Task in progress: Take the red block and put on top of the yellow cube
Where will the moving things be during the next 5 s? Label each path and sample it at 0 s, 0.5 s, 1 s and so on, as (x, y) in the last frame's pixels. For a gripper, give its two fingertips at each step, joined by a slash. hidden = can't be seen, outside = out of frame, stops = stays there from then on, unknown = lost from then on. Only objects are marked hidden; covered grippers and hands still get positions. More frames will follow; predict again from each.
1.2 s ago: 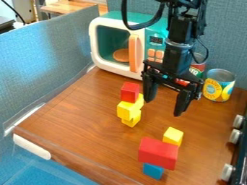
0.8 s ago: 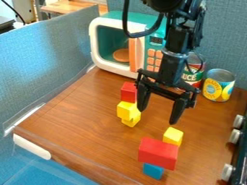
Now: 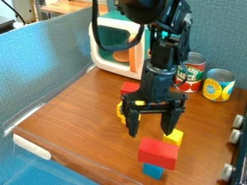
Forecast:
long red block: (158, 153) (158, 153) (159, 154) (157, 156) (162, 151) (170, 129) (164, 122) (168, 129) (174, 127) (176, 127) (177, 127)
yellow cube: (173, 139) (173, 139) (173, 139) (173, 139) (173, 139) (173, 139) (173, 139) (173, 139) (176, 137) stops
black robot gripper: (133, 137)/(167, 135) (146, 157)/(172, 143) (154, 165)/(169, 148) (153, 167)/(165, 150) (157, 161)/(169, 145) (160, 135)/(180, 127) (152, 125)/(176, 127) (156, 131)/(179, 137) (163, 129)/(185, 136) (161, 132)/(187, 139) (161, 127)/(191, 134)

